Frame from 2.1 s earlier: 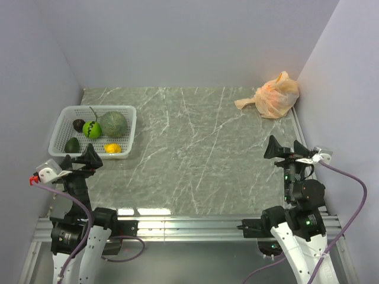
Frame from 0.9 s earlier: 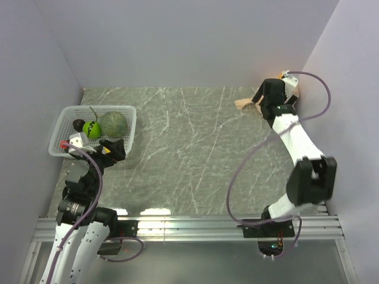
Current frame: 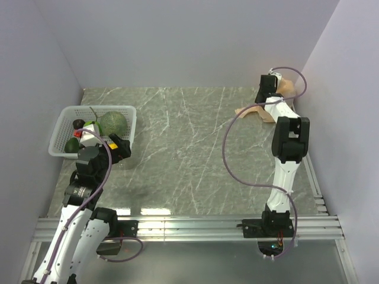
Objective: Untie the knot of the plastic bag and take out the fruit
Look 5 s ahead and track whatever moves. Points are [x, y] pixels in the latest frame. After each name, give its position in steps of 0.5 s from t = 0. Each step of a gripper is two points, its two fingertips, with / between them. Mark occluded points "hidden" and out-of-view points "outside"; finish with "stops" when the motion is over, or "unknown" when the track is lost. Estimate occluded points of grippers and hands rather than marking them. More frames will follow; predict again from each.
orange plastic bag: [274, 101] [202, 123] [187, 145] [189, 145] [189, 145] [188, 147] [187, 147] [188, 148] [188, 149] [191, 149] [198, 149]
robot's left gripper: [109, 147]/[128, 141] [117, 147]/[135, 142] [151, 147]/[166, 144] [171, 143]/[186, 144] [176, 142]/[185, 140] [181, 143]/[181, 143] [167, 133]/[167, 133] [171, 137]/[171, 137] [170, 135]/[170, 135] [164, 130]/[164, 130] [170, 129]/[173, 127]
robot's right gripper: [262, 101]/[262, 101] [205, 113]/[205, 113] [202, 152]/[202, 152] [201, 149]/[201, 149] [200, 151]/[200, 151] [198, 153]/[198, 153] [222, 148]/[222, 148] [200, 152]/[210, 146] [194, 152]/[202, 144] [206, 148]/[206, 148] [225, 146]/[225, 146]

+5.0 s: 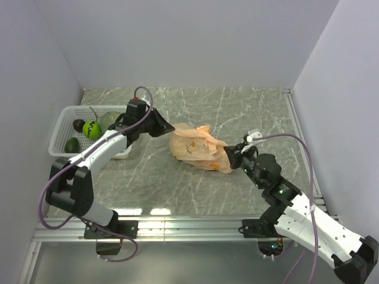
orange plastic bag: [198, 149] [200, 150] [201, 151] [202, 145] [190, 142] [180, 143] [183, 149] [186, 150] [198, 148] [208, 151] [208, 149]
robot's left gripper: [172, 129]/[173, 128] [175, 125]/[191, 135] [189, 128]/[197, 140] [184, 119]/[184, 119] [167, 109]/[167, 109] [171, 126]/[171, 126] [167, 132]/[167, 132] [164, 139]/[164, 139] [159, 119]/[171, 118] [175, 129]/[188, 128] [197, 144]/[202, 145]
robot's right gripper: [225, 146]/[225, 146] [219, 144]/[219, 144] [219, 148]/[219, 148] [229, 141]/[229, 141] [243, 133]/[249, 134] [216, 126]/[232, 120] [189, 143]/[202, 136] [196, 144]/[197, 144] [225, 123]/[225, 123] [213, 140]/[213, 140] [219, 136]/[219, 136]

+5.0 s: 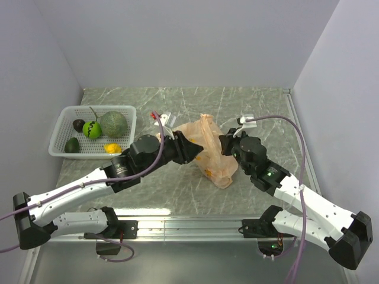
orange plastic bag: [208, 149] [210, 150] [211, 151] [209, 149] [202, 146] [201, 146] [205, 154] [206, 158] stops
yellow banana: hidden hidden hidden hidden [203, 149] hidden [212, 156] [212, 156] [212, 155] stops
robot's left gripper: [197, 145]/[202, 146] [185, 140]/[194, 137] [193, 147]/[203, 142] [177, 148]/[177, 148] [166, 157]/[167, 156] [171, 151]/[173, 151] [171, 154]/[173, 153] [163, 153]/[178, 149] [198, 160]/[209, 162] [200, 156]/[217, 159] [203, 160]/[219, 162]
robot's right gripper: [220, 136]/[220, 136] [220, 137]/[220, 137] [217, 139]/[217, 139] [250, 127]/[250, 127] [223, 128]/[233, 127] [199, 135]/[211, 130] [212, 181]/[219, 179] [210, 182]/[217, 180] [212, 179]/[219, 178] [213, 178]/[221, 178] [214, 180]/[222, 180]

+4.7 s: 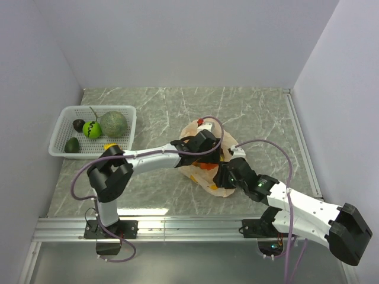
orange plastic bag: [208, 157] [208, 156] [207, 155] [206, 154] [205, 154] [203, 154] stops
orange fruit: [207, 162] [207, 162] [200, 153] [193, 144] [140, 130] hidden [88, 144] stops
yellow-orange mango: hidden hidden hidden [190, 154] [189, 154] [189, 154] [189, 154] hidden [189, 153] [191, 153] [192, 144]
robot's left gripper: [203, 157]/[219, 159] [206, 160]/[217, 161] [193, 156]/[205, 157] [190, 143]/[200, 143] [125, 114]/[133, 106] [85, 135]/[99, 121] [152, 131]/[170, 127] [195, 157]/[210, 159] [181, 148]/[198, 148] [182, 152]/[197, 153] [188, 143]/[202, 144]

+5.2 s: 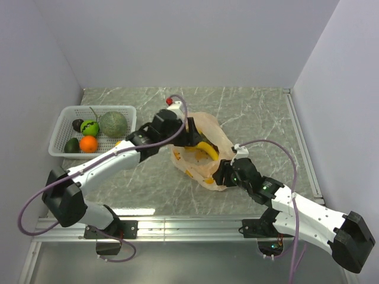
orange plastic bag: [201, 151] [201, 151] [201, 151] [201, 151] [203, 152] [209, 155] [210, 151] [202, 143] [191, 142] [190, 146] [192, 148]
yellow-orange mango: [192, 139] [148, 120] [102, 136] [102, 145] stops
yellow banana: [204, 149] [204, 150] [204, 150] [204, 150] [205, 150] hidden hidden [200, 145] stops
robot's left gripper: [189, 138]/[201, 139] [149, 120]/[159, 116] [89, 137]/[103, 123] [99, 132]/[115, 119] [171, 137]/[187, 137] [205, 151]/[221, 156] [206, 151]/[223, 151] [179, 137]/[197, 132] [188, 146]/[208, 147] [194, 170]/[212, 175] [195, 167]/[213, 173]
robot's right gripper: [213, 175]/[223, 174] [213, 175]/[223, 174] [213, 174]/[223, 174] [215, 173]/[225, 171] [225, 153]/[237, 152] [240, 156]/[242, 157] [239, 153]/[239, 153] [235, 158]/[235, 158] [226, 159]/[236, 160] [215, 149]/[229, 151] [222, 156]/[222, 156]

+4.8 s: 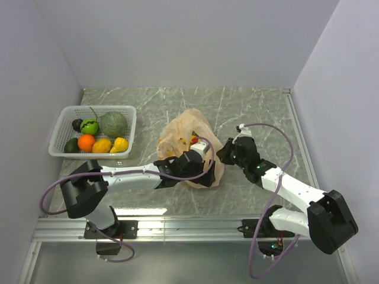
yellow banana: [196, 145] [198, 144] [199, 144] [200, 143] [201, 143] [195, 143] [183, 143] [172, 145] [181, 142] [189, 139] [185, 137]
robot's left gripper: [197, 172]/[214, 179] [192, 154]/[211, 156] [193, 149]/[208, 146] [186, 142]/[202, 136] [189, 144]/[205, 139] [194, 145]/[201, 144] [193, 147]/[201, 148] [172, 141]/[179, 139] [185, 134]/[190, 130] [193, 133]/[197, 130] [197, 144]/[200, 144]
robot's right gripper: [217, 153]/[217, 153] [224, 154]/[224, 154] [220, 156]/[220, 156] [218, 162]/[218, 162] [217, 164]/[217, 164] [218, 164]/[218, 164] [228, 162]/[228, 162] [219, 168]/[219, 168] [222, 170]/[222, 170] [226, 161]/[226, 161] [243, 149]/[243, 149]

